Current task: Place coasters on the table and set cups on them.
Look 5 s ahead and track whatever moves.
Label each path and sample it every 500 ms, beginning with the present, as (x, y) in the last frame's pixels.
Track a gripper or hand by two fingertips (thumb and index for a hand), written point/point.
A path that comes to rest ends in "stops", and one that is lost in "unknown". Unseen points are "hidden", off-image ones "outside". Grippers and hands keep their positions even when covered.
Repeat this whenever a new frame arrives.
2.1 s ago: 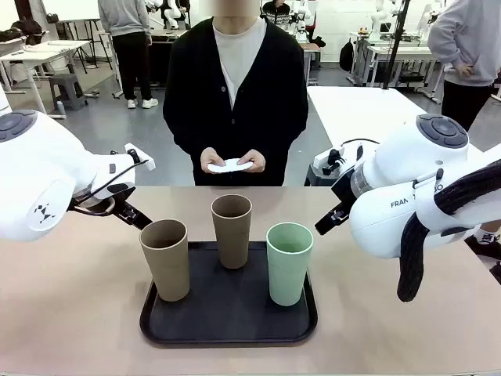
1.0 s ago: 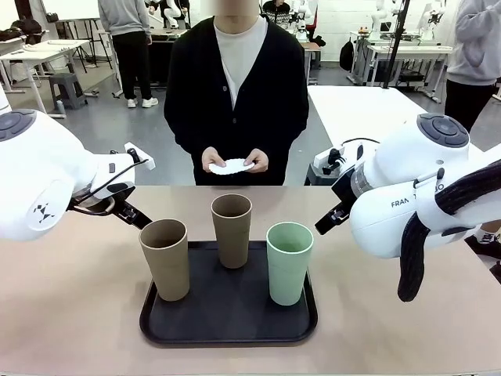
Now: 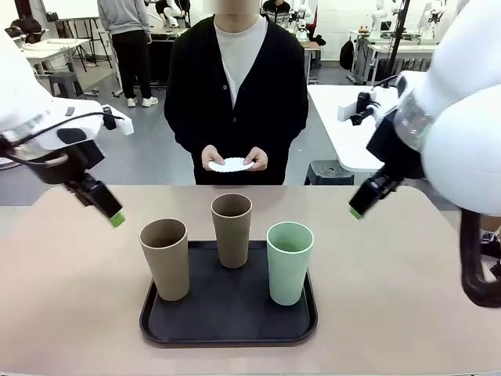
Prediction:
white scalloped coaster: (232, 165) (231, 165) (231, 164) (231, 164) (233, 164) (236, 164) (244, 161) (283, 164) (332, 183) (346, 199) (361, 215)
hand on the right: (244, 163)/(245, 169) (243, 163)/(245, 168) (241, 162)/(243, 168) (241, 162)/(243, 168) (244, 162)/(243, 169) (247, 162)/(243, 169) (255, 158)/(248, 165) (292, 162)/(289, 167) (320, 171)/(324, 176) (287, 163)/(287, 172) (254, 155)/(250, 168)
robot's left gripper: (115, 227)/(89, 207) (90, 240)/(60, 217) (87, 198)/(65, 199) (8, 152)/(3, 189) outside outside stops
robot's right gripper: (393, 192)/(360, 217) (418, 202)/(383, 233) (394, 198)/(369, 198) (481, 187)/(491, 143) outside outside stops

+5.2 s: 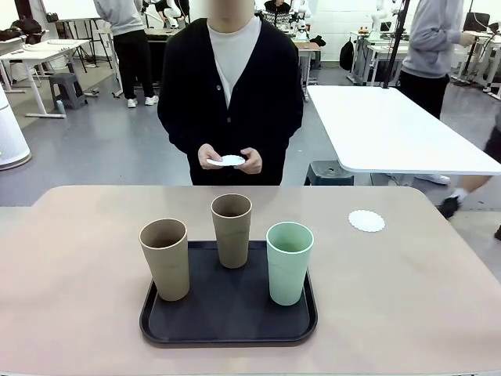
hand on the right: (241, 152)/(236, 167) (235, 155)/(233, 166) (230, 157)/(230, 165) (228, 159)/(230, 164) (233, 157)/(235, 163) (237, 156)/(239, 162) stops
robot's right gripper: outside outside outside (447, 179)/(417, 172) (368, 202)/(351, 209) (386, 212)/(386, 218) (381, 215)/(380, 222) (359, 205)/(374, 234) (369, 198)/(390, 234) (353, 228)/(367, 257) (337, 243)/(350, 271)

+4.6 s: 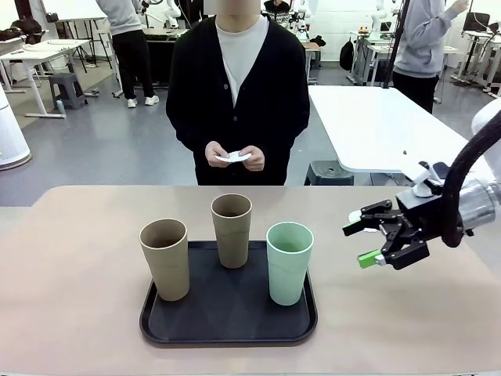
robot's right gripper: (346, 232)/(361, 261) (336, 244)/(349, 272) (336, 244)/(349, 272) (337, 238)/(346, 265) (334, 245)/(341, 272) (329, 248)/(338, 276) (322, 243)/(328, 272) (314, 246)/(321, 275) (308, 245)/(314, 274) (298, 248)/(305, 278) (293, 251)/(300, 280)

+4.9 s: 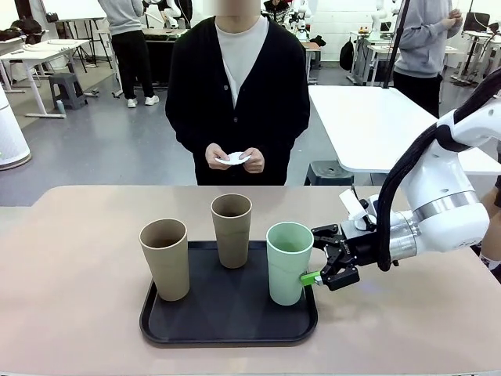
mint green cup: (289, 262) (289, 262) (289, 262) (286, 263) (289, 255) (302, 224) (319, 183) (337, 164) (364, 141) (404, 115) (405, 115)
robot's right gripper: (294, 251)/(301, 280) (289, 253)/(296, 283) (283, 255)/(290, 284) (276, 268)/(277, 273) (277, 257)/(283, 279) (291, 218)/(299, 243) (307, 177)/(315, 200) (307, 178)/(315, 200) (363, 132)/(366, 147) (397, 115)/(399, 126) (397, 115)/(401, 125)

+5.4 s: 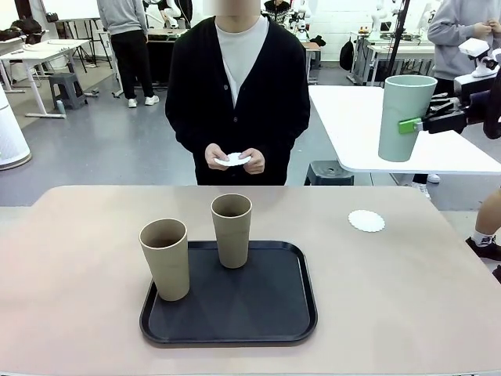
mint green cup: (404, 117) (390, 150) (386, 163) (381, 174) (380, 175) (380, 176) (376, 183) (376, 188) (374, 192) stops
robot's right gripper: (394, 119)/(399, 129) (380, 150)/(387, 161) (378, 163)/(385, 173) (373, 173)/(380, 182) (372, 174)/(379, 183) (372, 174)/(379, 183) (367, 180)/(375, 191) (367, 186)/(375, 198) (367, 188)/(374, 200) (363, 191)/(371, 204) (363, 192)/(371, 205)

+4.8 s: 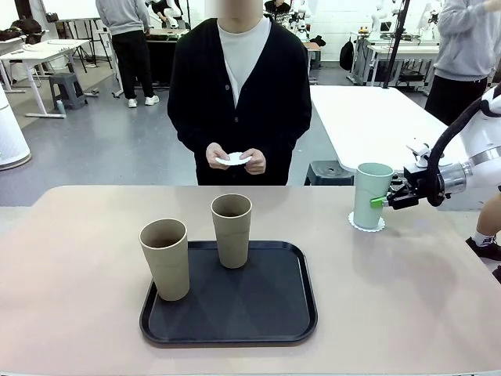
robot's right gripper: (363, 192)/(371, 204) (364, 193)/(372, 205) (366, 195)/(376, 209) (368, 198)/(378, 213) (371, 199)/(380, 214) (381, 202)/(389, 215) (416, 200)/(421, 214) (451, 181)/(448, 197) (449, 157)/(427, 168) stops

